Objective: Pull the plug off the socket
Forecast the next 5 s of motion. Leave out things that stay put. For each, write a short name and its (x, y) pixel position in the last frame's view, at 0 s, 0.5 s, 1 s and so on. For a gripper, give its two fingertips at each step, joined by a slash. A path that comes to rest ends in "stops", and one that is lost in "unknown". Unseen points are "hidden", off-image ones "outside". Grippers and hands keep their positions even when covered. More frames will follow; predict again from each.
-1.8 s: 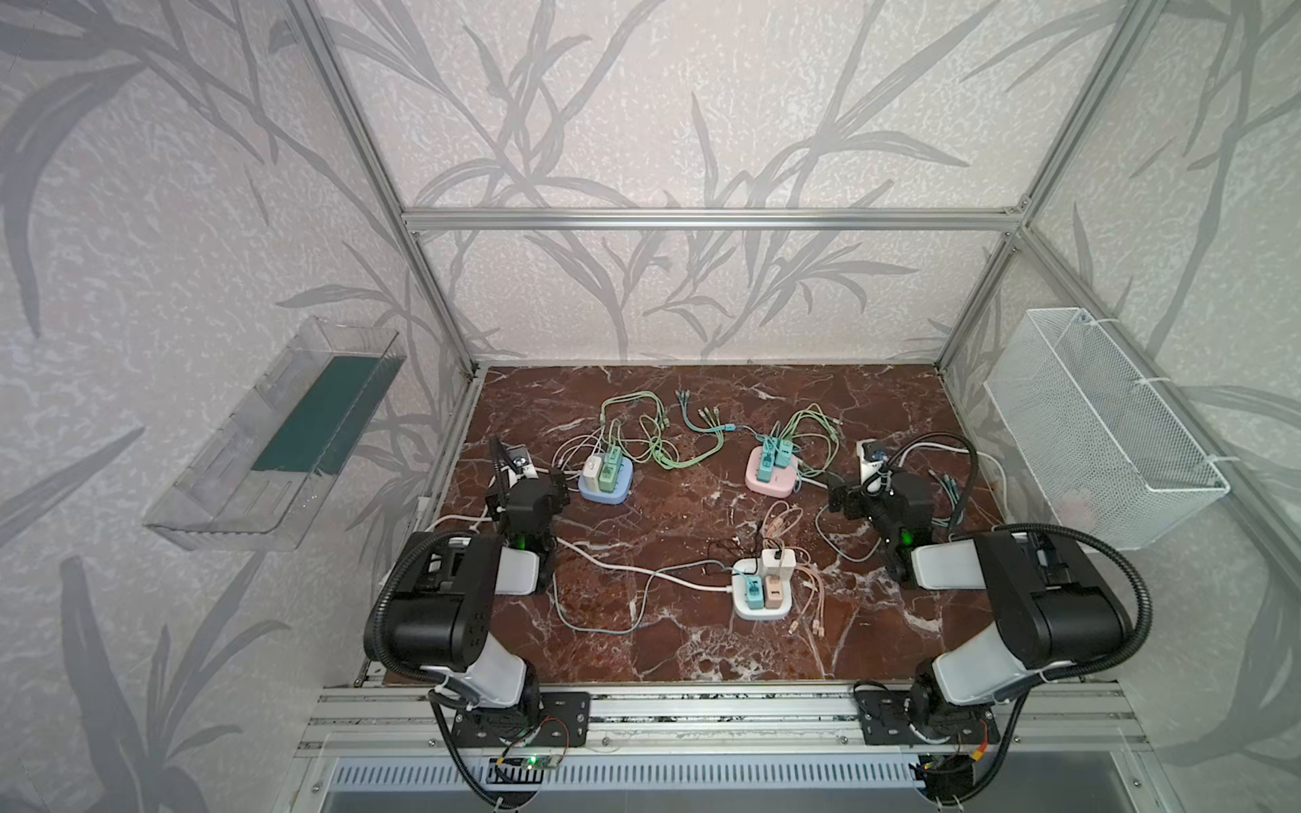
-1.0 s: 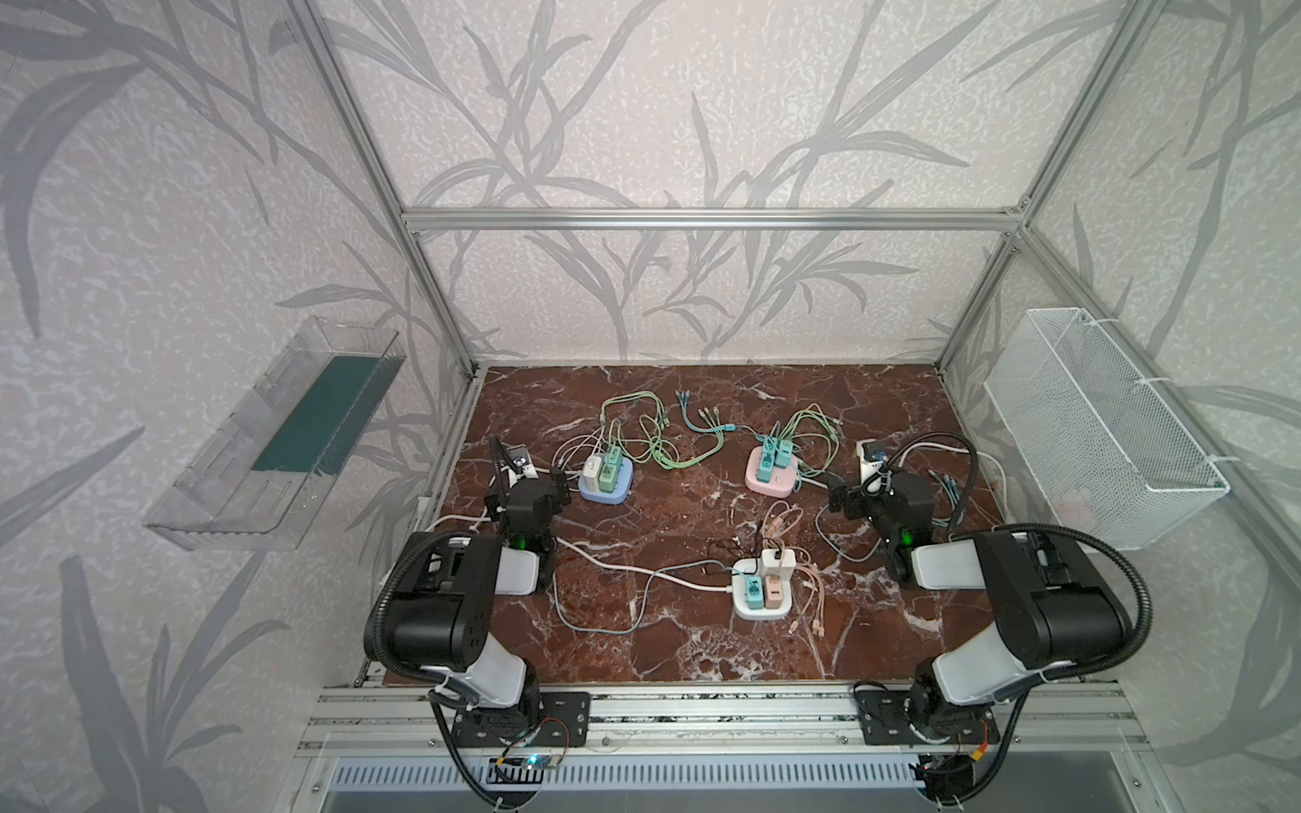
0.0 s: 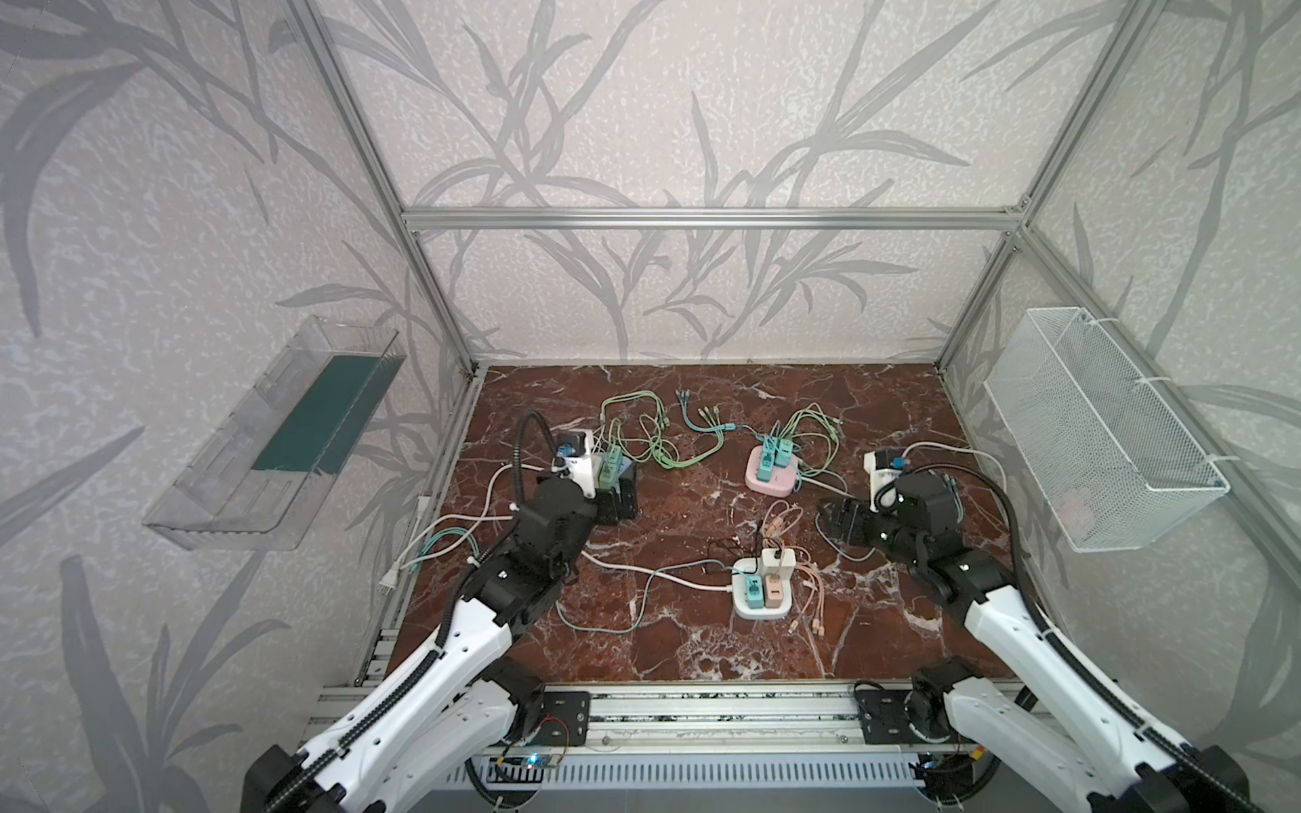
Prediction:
white power socket: (762, 591) (762, 591) (762, 591) (762, 591) (762, 591) (762, 591) (761, 581) (760, 572) (760, 570) stops
teal plug: (754, 591) (754, 591) (754, 591) (754, 591) (754, 591) (756, 593) (755, 583) (755, 574) (755, 571) (750, 569) (745, 564)
pink plug: (774, 589) (774, 589) (774, 589) (774, 589) (774, 589) (774, 589) (773, 579) (773, 569) (773, 565) (768, 563) (763, 558)
white plug adapter: (777, 563) (777, 563) (777, 563) (777, 563) (777, 563) (777, 563) (774, 551) (773, 541) (771, 538) (766, 535) (759, 530)
robot's left gripper: (578, 463)/(633, 466) (661, 526)/(706, 554) (704, 579)/(726, 612) (733, 590)/(748, 623) (743, 583)/(758, 617) (749, 575)/(764, 611) (755, 576)/(764, 598) (755, 558)/(766, 578) (755, 558)/(765, 576) (749, 557)/(759, 575) (744, 553)/(755, 571)
robot's right gripper: (819, 503)/(852, 507) (802, 573)/(827, 577) (789, 587)/(809, 591) (785, 591)/(806, 594) (786, 588)/(807, 591) (782, 588)/(801, 590) (776, 577)/(795, 579) (775, 561)/(793, 563) (776, 563)/(789, 564) (771, 559)/(784, 558) (767, 556)/(780, 555)

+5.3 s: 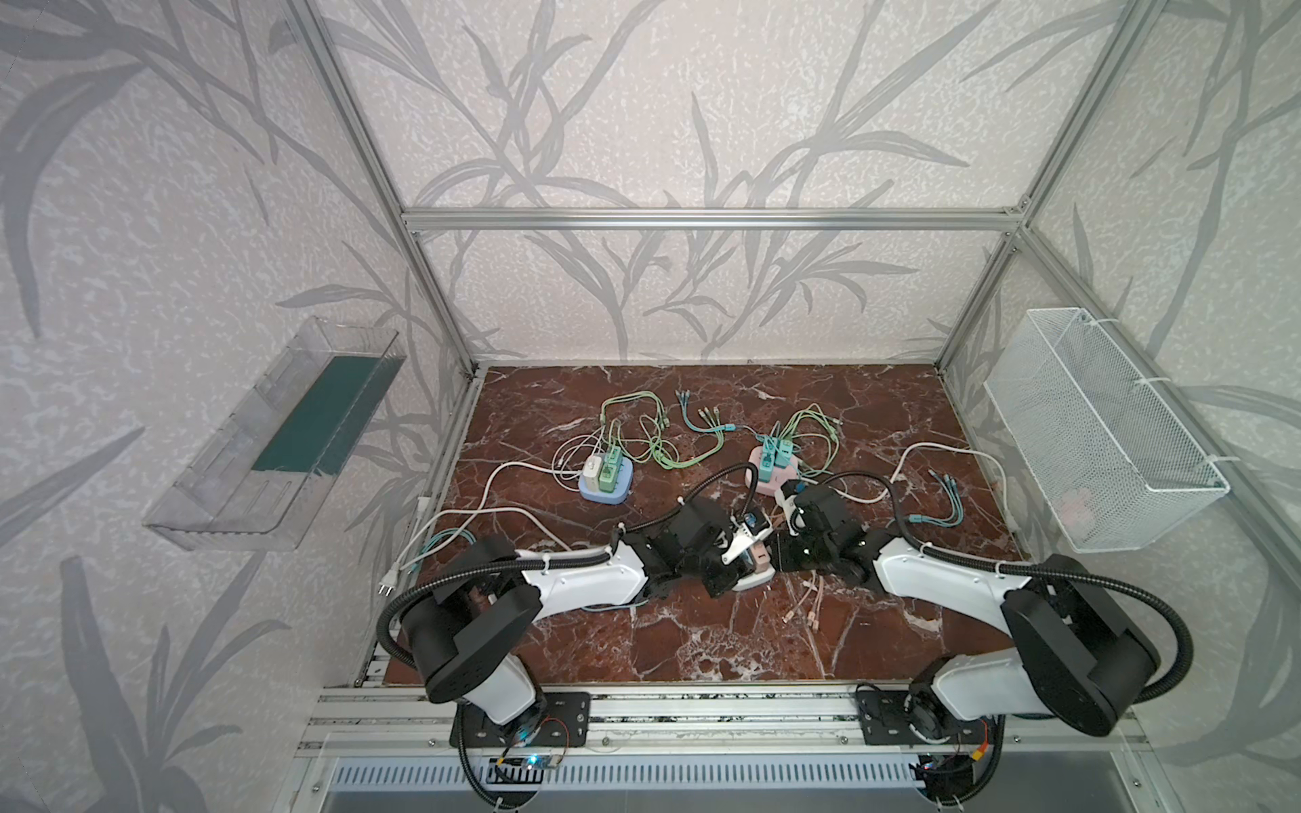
teal plug: (742, 561) (740, 558) (736, 551) (722, 551) (695, 546) (677, 538) (670, 540) hidden hidden hidden hidden
robot's left gripper: (743, 552)/(753, 570) (738, 554)/(748, 572) (745, 540)/(756, 557) (725, 548)/(736, 564) (691, 533)/(706, 545) (659, 534)/(676, 541) (653, 536)/(671, 541) (650, 543)/(667, 549) (650, 538)/(679, 547) (661, 533)/(693, 545) (689, 543)/(721, 564)
robot's right gripper: (765, 553)/(777, 552) (760, 552)/(772, 551) (764, 548)/(777, 547) (768, 550)/(785, 550) (777, 553)/(797, 552) (781, 561)/(801, 558) (785, 563)/(805, 559) (779, 569)/(802, 561) (774, 575)/(798, 564) (770, 577)/(795, 565) (755, 568)/(779, 558)

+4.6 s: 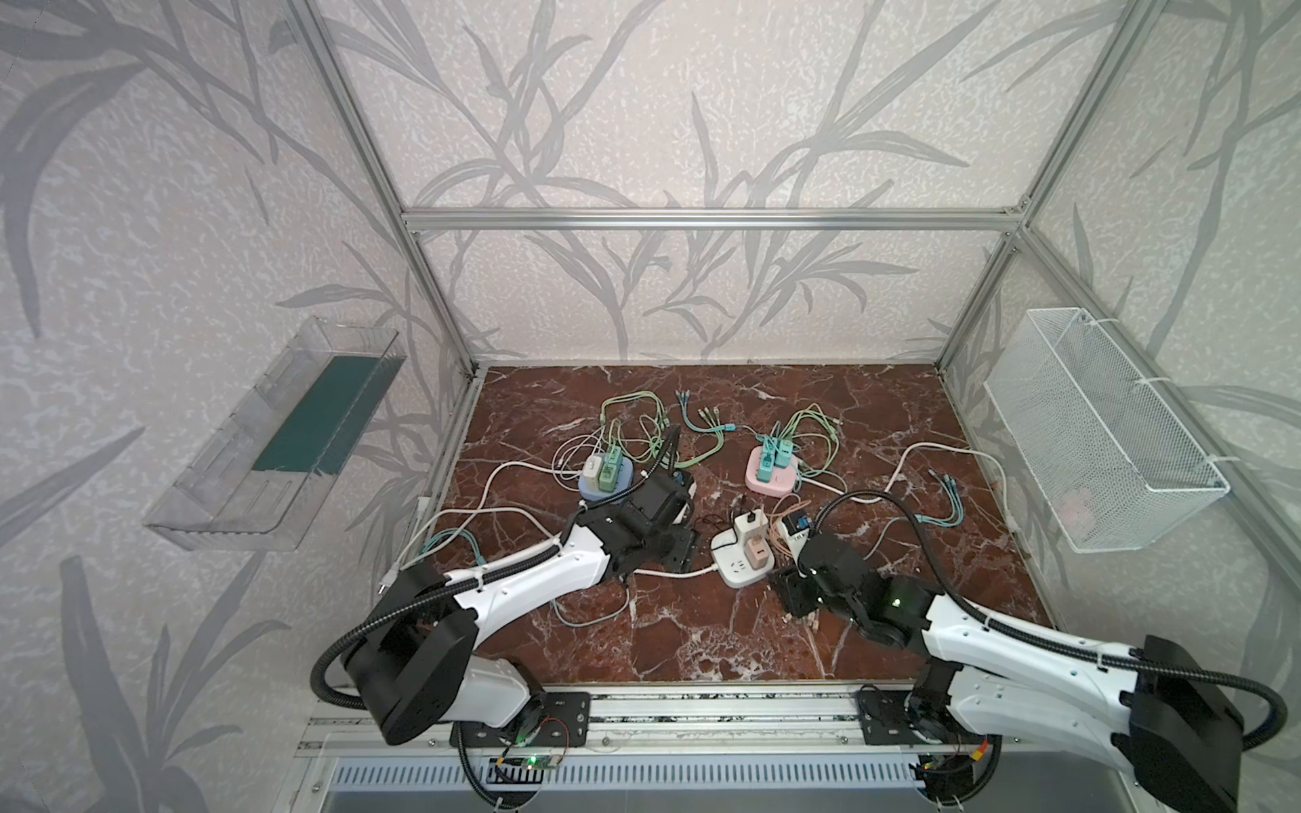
robot's left gripper: (664, 533)/(697, 547) (690, 545)/(723, 568) (698, 545)/(730, 566) (698, 546)/(731, 566) (697, 541)/(729, 559) (700, 538)/(732, 555) (700, 538)/(732, 554) (693, 535)/(726, 551) stops
robot's right gripper: (768, 577)/(793, 565) (753, 567)/(777, 556) (748, 564)/(768, 556) (747, 563)/(763, 556) (747, 562)/(760, 556) (750, 559)/(764, 553) (750, 558)/(764, 553) (744, 556)/(758, 551) (745, 551)/(759, 547) (750, 550)/(764, 545) (761, 569)/(774, 565)

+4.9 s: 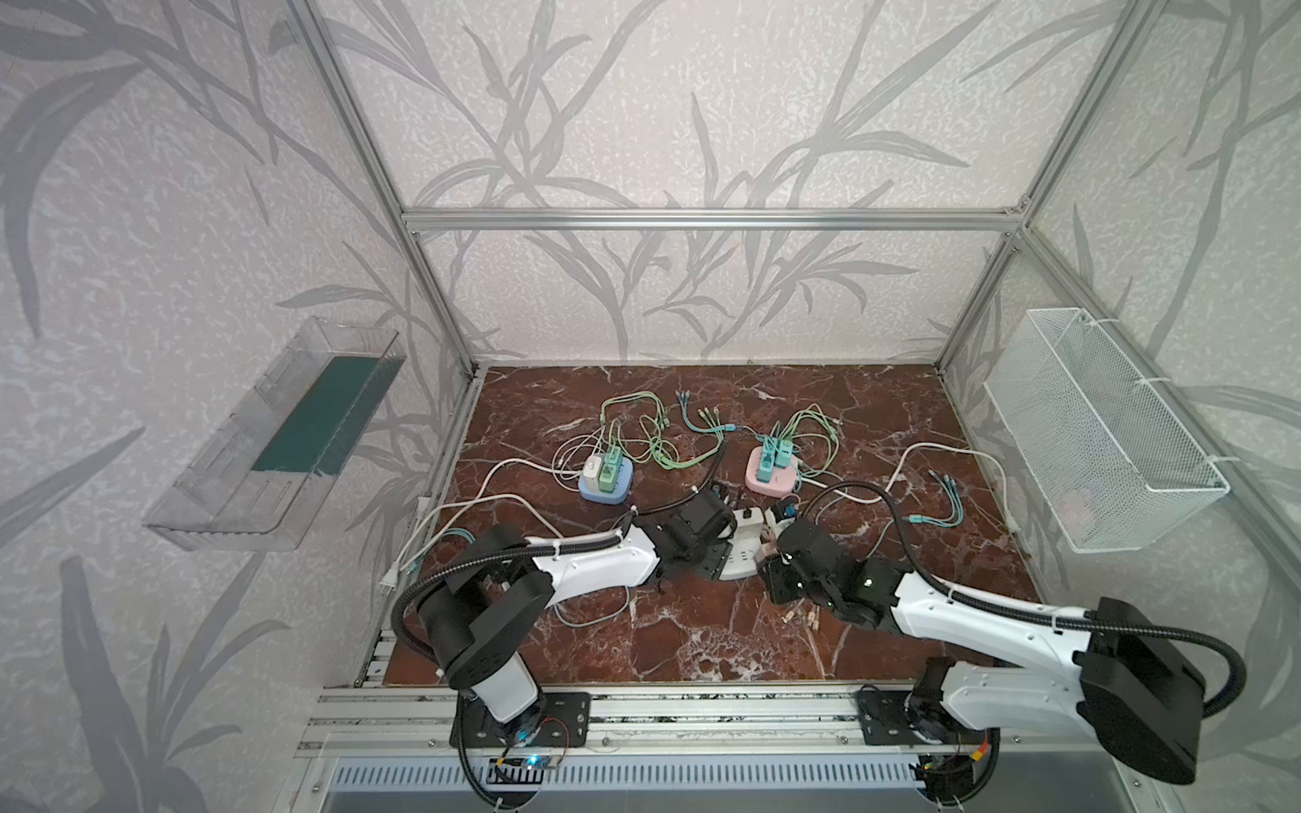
pink plug: (766, 557) (772, 568) (778, 579) (785, 587) (794, 586) stops
robot's right gripper: (760, 567)/(773, 563) (771, 581)/(784, 579) (774, 591)/(787, 590) (772, 591)/(795, 592) (784, 583)/(818, 584) (791, 573)/(823, 571) (758, 558)/(792, 549) (736, 544)/(773, 533) (725, 539)/(765, 527) (725, 535)/(757, 525) (725, 534)/(754, 523)

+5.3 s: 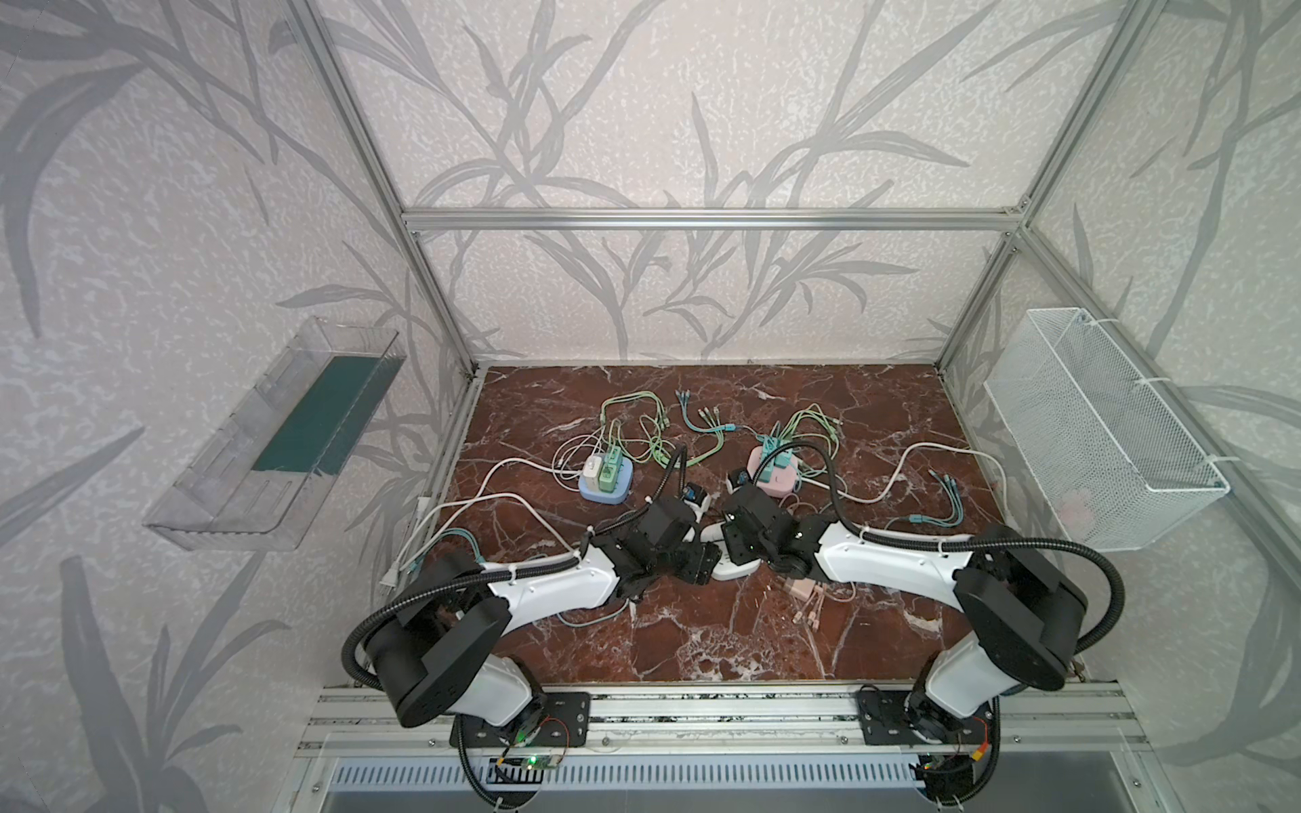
robot's left gripper: (686, 541)/(719, 555) (688, 541)/(720, 556) (691, 541)/(723, 554) (695, 540)/(726, 552) (696, 541)/(727, 552) (691, 537)/(723, 552) (664, 518)/(703, 533) (600, 503)/(646, 506) (559, 488)/(606, 481) (552, 478)/(590, 471) (563, 475)/(590, 470)
robot's right gripper: (727, 533)/(754, 523) (727, 533)/(754, 523) (730, 536)/(758, 528) (731, 534)/(759, 525) (734, 528)/(761, 520) (722, 514)/(749, 505) (716, 511)/(742, 503) (721, 515)/(746, 510) (711, 517)/(750, 511) (710, 490)/(748, 483) (659, 461)/(683, 460)

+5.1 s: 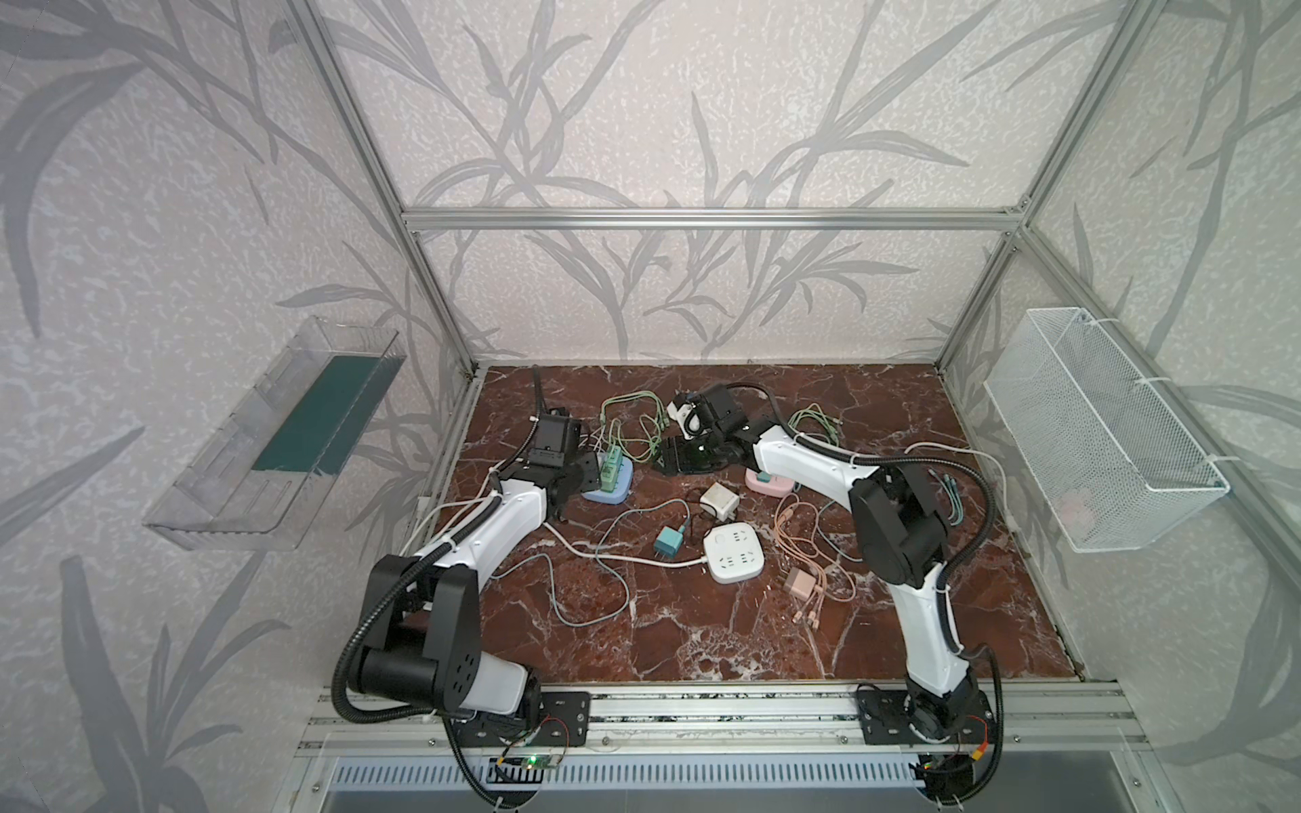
blue power socket with plugs: (606, 480) (606, 480) (606, 480) (624, 483) (633, 487) (638, 488) (641, 488) (645, 488) stops
robot's left gripper: (566, 473)/(593, 469) (582, 462)/(600, 460) (593, 465)/(605, 463) (614, 467)/(625, 467) (623, 469)/(633, 469) (625, 468)/(636, 468) (631, 470)/(642, 470) (634, 470)/(645, 469) (641, 465)/(651, 466) stops
robot's right gripper: (651, 464)/(674, 463) (635, 467)/(654, 469) (636, 468)/(655, 471) (638, 470)/(657, 472) (647, 484)/(663, 485) (653, 483)/(669, 483) (658, 484)/(675, 483) stops

